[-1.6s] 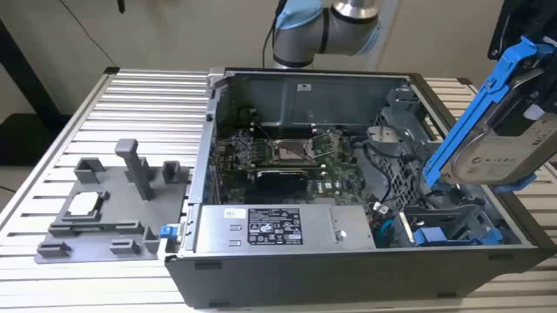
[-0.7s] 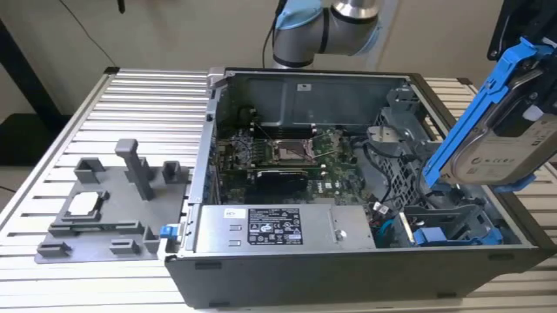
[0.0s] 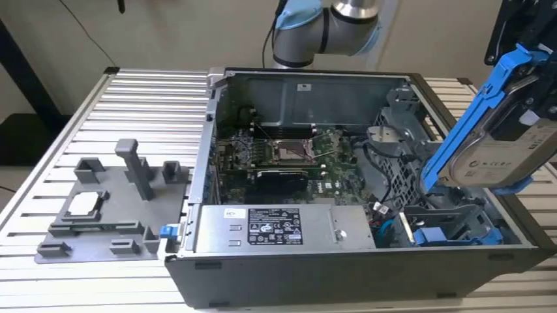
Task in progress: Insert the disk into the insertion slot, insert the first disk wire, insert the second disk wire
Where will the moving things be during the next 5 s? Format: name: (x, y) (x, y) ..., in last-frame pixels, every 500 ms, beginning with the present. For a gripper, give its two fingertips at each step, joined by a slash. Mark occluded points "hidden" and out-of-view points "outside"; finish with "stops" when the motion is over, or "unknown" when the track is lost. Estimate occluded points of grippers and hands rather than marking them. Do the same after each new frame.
hard disk in blue caddy: (513, 127) (510, 132) (507, 138) (504, 145) (501, 152) (497, 158) (494, 163) (490, 167) (487, 171) (484, 176) (480, 180)
gripper: (486, 122)/(501, 138) (483, 127)/(497, 143) (484, 132)/(498, 148) (482, 138)/(495, 154) (478, 144)/(491, 160) (474, 150)/(487, 166) (471, 155)/(483, 171) (468, 159)/(479, 175) (465, 163)/(476, 179) (464, 167)/(475, 183) (461, 171)/(472, 187)

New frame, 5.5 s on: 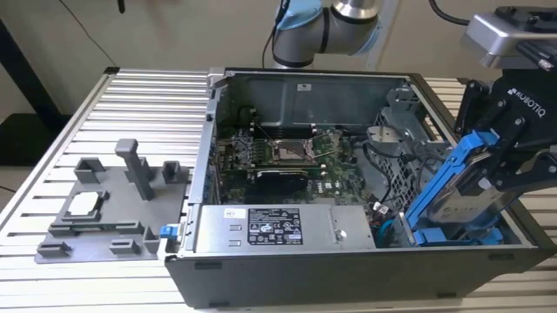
hard disk in blue caddy: (475, 185) (472, 190) (467, 194) (463, 199) (456, 209) (448, 218) (441, 228) (433, 237) stops
gripper: (458, 176)/(468, 192) (454, 181)/(464, 197) (450, 185)/(460, 201) (446, 190)/(456, 206) (444, 193)/(453, 209) (443, 193)/(453, 210) (443, 187)/(458, 212) (447, 181)/(462, 206) (453, 180)/(469, 206) (456, 180)/(473, 205) (464, 180)/(482, 205)

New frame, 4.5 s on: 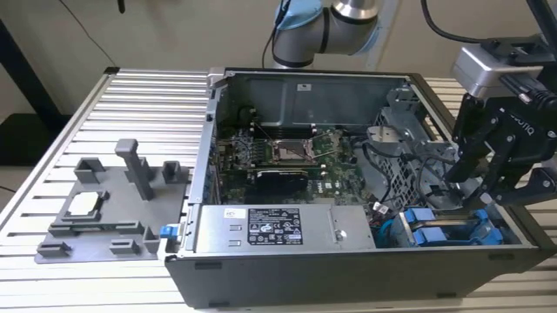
gripper: (456, 180)/(473, 205) (464, 180)/(482, 205) (471, 178)/(489, 202) (475, 175)/(492, 200) (473, 172)/(490, 197) (470, 166)/(486, 189) (468, 163)/(484, 185) (467, 162)/(483, 184) (468, 161)/(484, 183) (473, 161)/(489, 183) (477, 161)/(494, 183)

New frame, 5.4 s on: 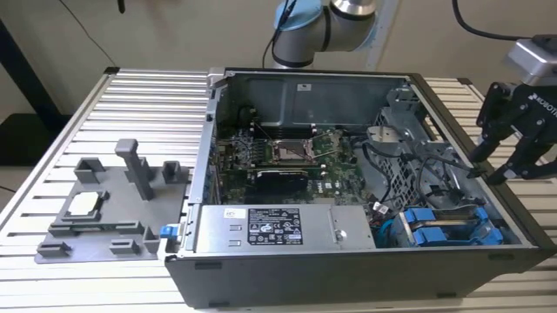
black disk cable: (445, 161) (445, 161) (445, 161) (445, 161) (445, 161) (445, 161) (445, 161) (445, 161) (440, 163) (435, 166) (433, 170)
gripper: (476, 160)/(492, 181) (474, 159)/(491, 180) (477, 164)/(487, 176) (476, 164)/(486, 177) (474, 165)/(484, 177) (474, 165)/(483, 177) (474, 165)/(483, 176) (476, 167)/(481, 174) (468, 170)/(472, 175) (459, 172)/(462, 177) (457, 179)/(461, 184)

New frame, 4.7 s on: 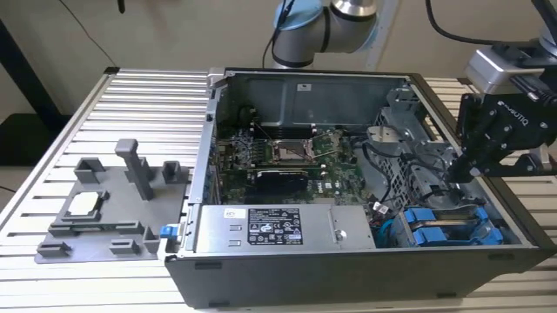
gripper: (457, 173)/(460, 179) (459, 184)/(463, 190) (459, 189)/(463, 195) (462, 192)/(466, 198) (460, 195)/(464, 201) (460, 196)/(465, 202) (464, 199)/(468, 205) stops

